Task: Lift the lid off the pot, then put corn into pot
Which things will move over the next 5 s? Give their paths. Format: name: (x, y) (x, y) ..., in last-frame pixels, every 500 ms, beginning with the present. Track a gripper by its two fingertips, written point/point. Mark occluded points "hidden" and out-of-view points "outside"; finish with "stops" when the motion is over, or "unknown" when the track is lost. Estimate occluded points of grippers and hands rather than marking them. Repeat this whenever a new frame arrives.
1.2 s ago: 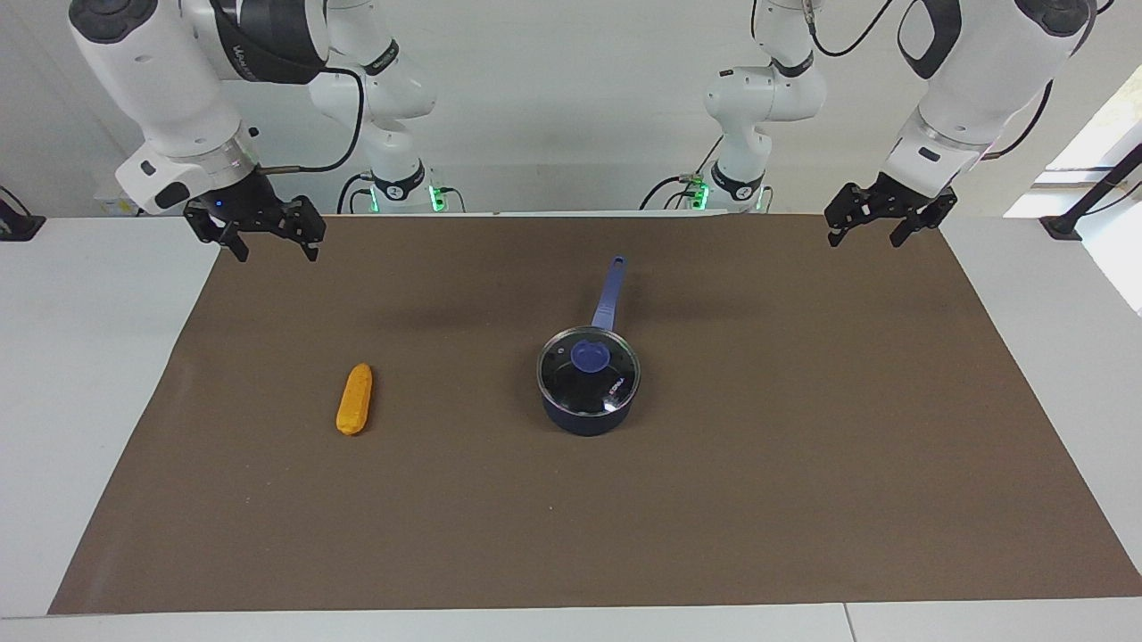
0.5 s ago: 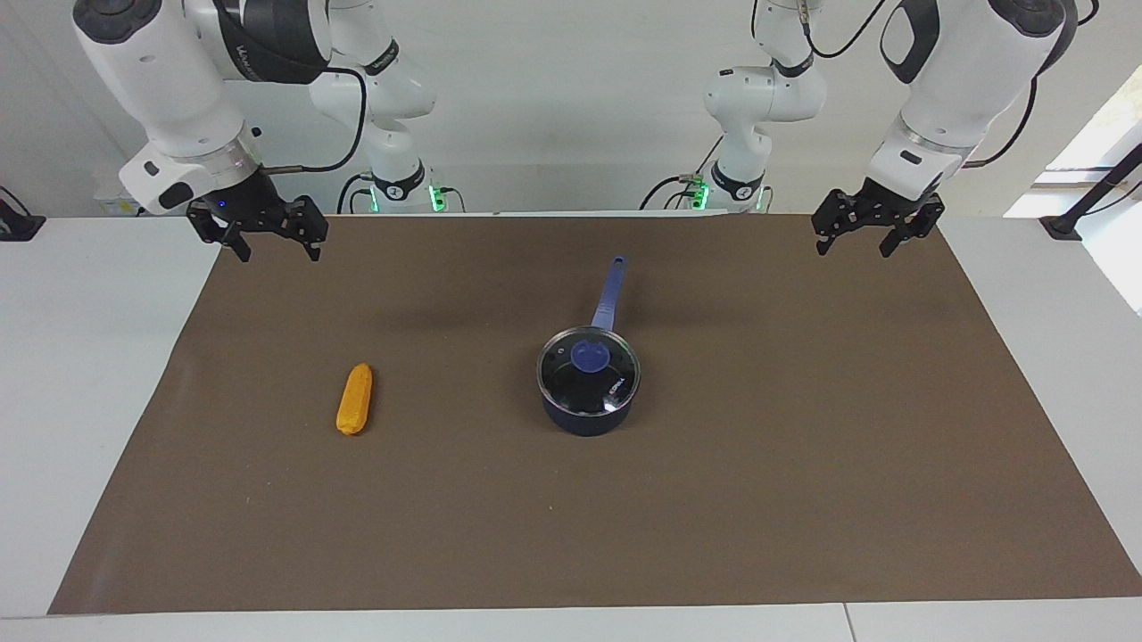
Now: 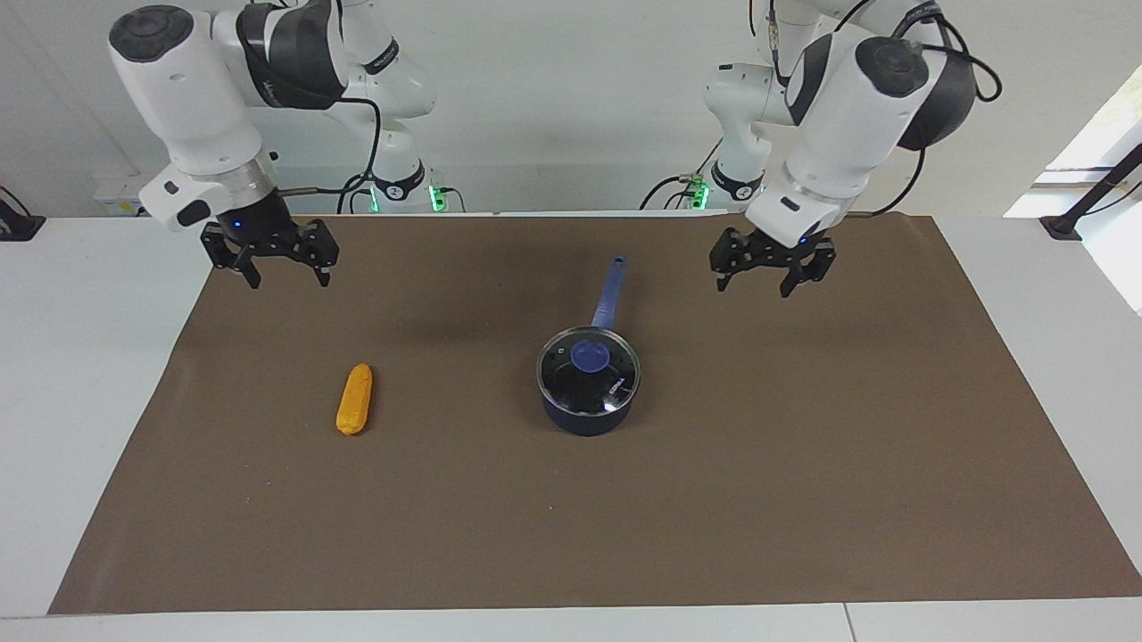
yellow corn cob: (355, 398) (355, 398) (355, 398) (352, 399) (349, 399) (353, 400) (355, 401) (366, 401) (393, 399) (420, 395) (467, 379)
glass lid with blue knob: (589, 369) (589, 369) (589, 369) (589, 369) (589, 369) (589, 369) (589, 369) (591, 371) (594, 370) (603, 369) (691, 372)
robot's left gripper: (726, 287)/(785, 292) (613, 347)/(670, 352) (577, 358)/(632, 363) (568, 357)/(623, 363) (568, 362)/(622, 367) (569, 364)/(622, 370) (569, 365)/(619, 370) (571, 366)/(611, 370) (572, 366)/(609, 370) (582, 359)/(621, 362) (674, 363)/(714, 361)
robot's right gripper: (258, 283)/(322, 282) (329, 354)/(386, 351) (351, 396)/(401, 395) (339, 401)/(388, 401) (333, 397)/(383, 398) (329, 397)/(373, 397) (344, 397)/(365, 396) (358, 395)/(379, 393) (395, 387)/(417, 385) (409, 388)/(431, 386) (452, 367)/(476, 367)

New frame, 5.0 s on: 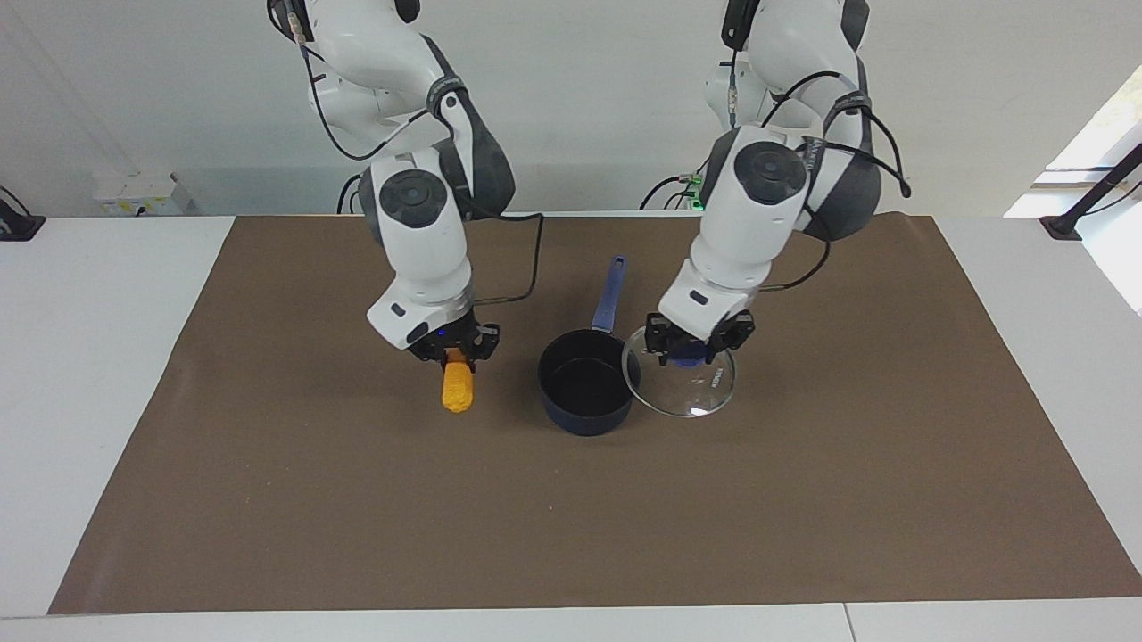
yellow corn cob: (457, 380) (593, 367) (599, 389) (587, 378) (576, 386) stops
glass lid with blue knob: (680, 371) (828, 380) (872, 380) (851, 369) (845, 366) stops
robot's left gripper: (663, 362)/(704, 360) (820, 378)/(857, 372) (868, 375)/(901, 373) (846, 367)/(878, 364) (839, 364)/(870, 361) (839, 362)/(883, 357) (874, 332)/(925, 329) (860, 261)/(917, 261) (835, 253)/(892, 253) (846, 245)/(904, 245) (842, 247)/(900, 247)
robot's right gripper: (445, 370)/(468, 370) (579, 358)/(601, 360) (588, 383)/(610, 385) (577, 370)/(599, 374) (548, 373)/(600, 381) (408, 351)/(469, 360) (261, 287)/(328, 295) (254, 276)/(318, 282) (243, 274)/(308, 278) stops

